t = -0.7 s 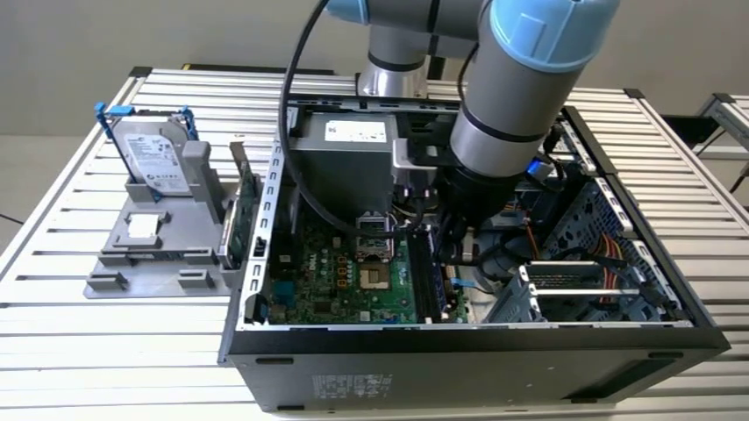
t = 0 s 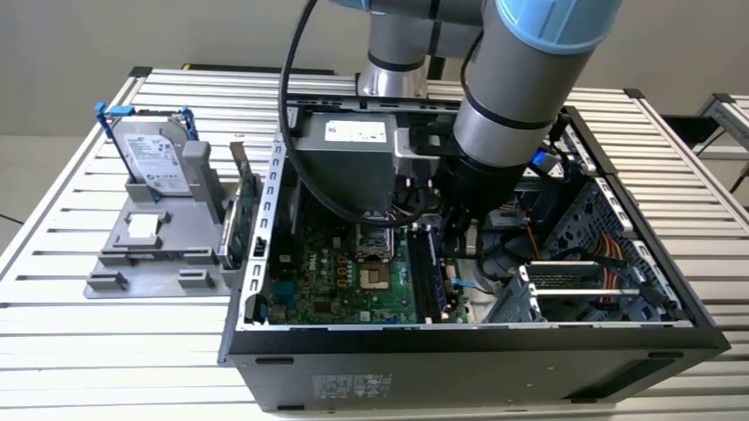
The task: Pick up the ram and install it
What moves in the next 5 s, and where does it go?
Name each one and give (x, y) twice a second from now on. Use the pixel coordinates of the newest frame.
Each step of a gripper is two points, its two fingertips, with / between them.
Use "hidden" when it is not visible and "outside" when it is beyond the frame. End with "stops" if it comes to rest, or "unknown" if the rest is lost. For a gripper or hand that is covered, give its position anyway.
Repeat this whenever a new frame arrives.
gripper: (443, 253)/(443, 253) (444, 251)/(444, 251) (445, 248)/(445, 248) (446, 246)/(446, 246) (447, 243)/(447, 243) (448, 239)/(448, 239) (449, 236)/(449, 236) stops

